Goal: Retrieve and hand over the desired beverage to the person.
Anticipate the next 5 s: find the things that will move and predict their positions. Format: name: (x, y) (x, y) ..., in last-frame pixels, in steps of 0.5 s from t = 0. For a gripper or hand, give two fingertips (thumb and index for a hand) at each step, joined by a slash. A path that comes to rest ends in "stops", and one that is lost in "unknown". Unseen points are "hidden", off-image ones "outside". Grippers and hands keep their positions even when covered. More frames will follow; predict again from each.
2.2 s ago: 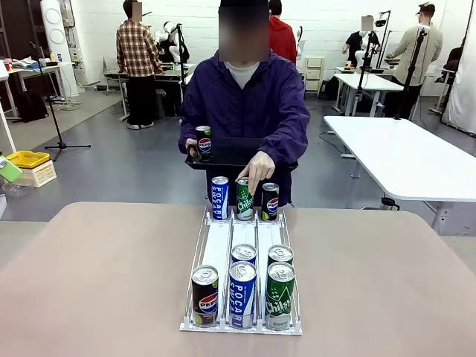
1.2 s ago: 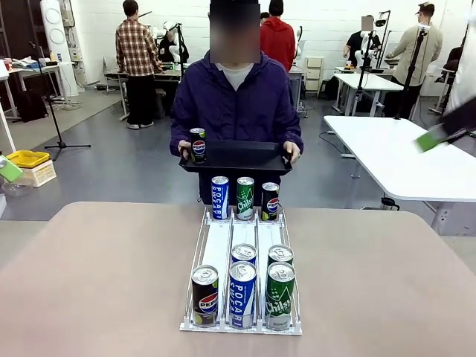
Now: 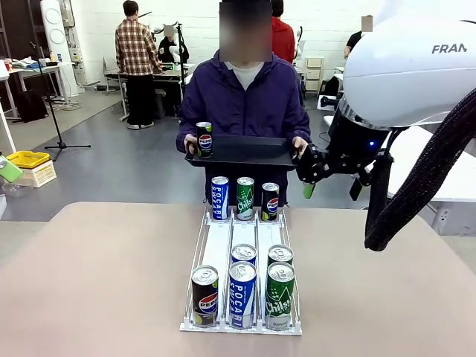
green Chilsung Cider can: (280, 296) (280, 296) (280, 296) (280, 296) (280, 296) (280, 296) (280, 296) (280, 296) (280, 296) (282, 290) (290, 251)
robot's right gripper: (352, 199)/(308, 197) (352, 199)/(308, 196) (330, 222)/(284, 221) (311, 258)/(265, 254) (307, 268)/(262, 264) (310, 278)/(264, 274) (312, 284)/(267, 281) (299, 292)/(270, 290) (292, 290)/(272, 289) (295, 290)/(268, 289) (322, 245)/(290, 245)

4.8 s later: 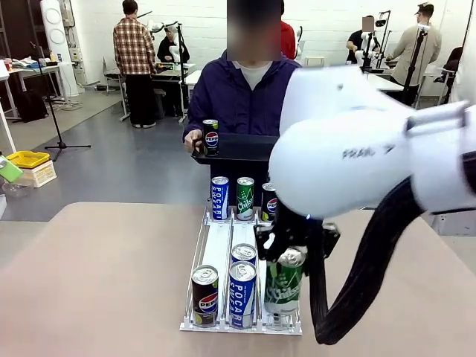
green Chilsung Cider can: (286, 281) (296, 205) (300, 160) (297, 160) (297, 160) (297, 160) (297, 160) (292, 159) (278, 154) (269, 160) (265, 168)
green Chilsung Cider can: (280, 280) (281, 290) (281, 296) stops
black Pepsi can: (210, 138) (212, 135) (209, 131) (196, 141) (185, 158) (179, 174) (178, 173) (182, 173) (184, 171) stops
black serving tray: (248, 150) (249, 148) (247, 145) (241, 157) (237, 173) (234, 187) (234, 187) (237, 187) stops
hand on the left: (201, 135)/(199, 149) (203, 132)/(200, 146) (201, 128)/(197, 143) (186, 137)/(182, 154) (172, 154)/(170, 172) (161, 169)/(164, 188) (161, 169)/(163, 188) (164, 167)/(166, 187) (166, 167)/(168, 186) stops
hand on the right: outside outside outside (315, 152)/(315, 167) (314, 160)/(312, 176) (312, 172)/(306, 192) (312, 172)/(306, 192) (312, 167)/(310, 191) stops
robot's right gripper: (304, 273)/(275, 274) (334, 181)/(299, 180) (321, 149)/(288, 146) (318, 149)/(286, 146) (318, 149)/(285, 146) (318, 149)/(285, 146) (318, 149)/(285, 146) (311, 148)/(280, 145) (292, 141)/(267, 138) (282, 149)/(259, 146) (278, 163)/(256, 160)

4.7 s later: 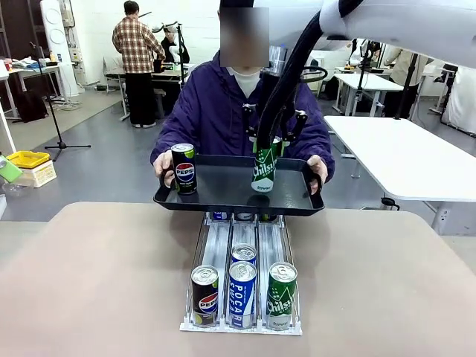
green Chilsung Cider can: (266, 164) (264, 170) (263, 174) (263, 169) (274, 155) (292, 140) hidden hidden hidden hidden (401, 134)
black Pepsi can: (184, 169) (186, 169) (187, 172) (188, 167) (203, 156) (228, 142) hidden hidden hidden hidden hidden
black serving tray: (239, 184) (240, 185) (240, 187) (240, 181) (252, 168) (271, 153) (315, 148) (349, 144) (375, 142) (390, 147) (404, 154)
hand on the left: (167, 164)/(169, 184) (168, 164)/(170, 183) (169, 165)/(172, 185) (171, 161)/(173, 181) (185, 153)/(186, 170) (207, 145)/(207, 157) (267, 144)/(270, 156) (321, 144)/(322, 155) (361, 146)/(357, 155) outside (414, 169)/(412, 174)
hand on the right: (312, 163)/(313, 190) (311, 164)/(313, 191) (309, 166)/(312, 194) (307, 160)/(311, 188) (312, 151)/(315, 172) (321, 141)/(323, 154) outside outside outside outside outside
robot's right gripper: (279, 156)/(257, 152) (279, 163)/(253, 160) (283, 159)/(248, 155) (284, 155)/(248, 151) (320, 129)/(275, 125) (353, 165)/(306, 162) (357, 171)/(309, 168) stops

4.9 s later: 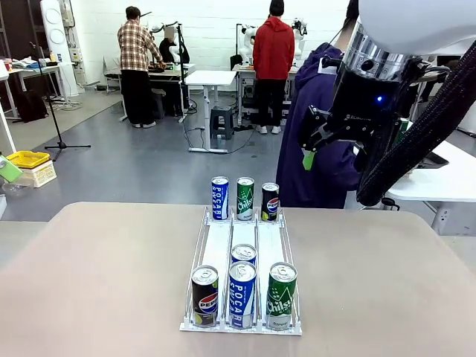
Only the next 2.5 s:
green Chilsung Cider can: (399, 133) (406, 138) (412, 144) stops
black serving tray: (403, 153) (409, 157) (414, 161) stops
hand on the left: (412, 168)/(410, 173) (421, 171)/(421, 178) (429, 175)/(433, 183) (433, 176)/(437, 184) stops
robot's right gripper: (356, 171)/(308, 168) (374, 163)/(329, 164) (475, 146)/(452, 137) outside outside outside

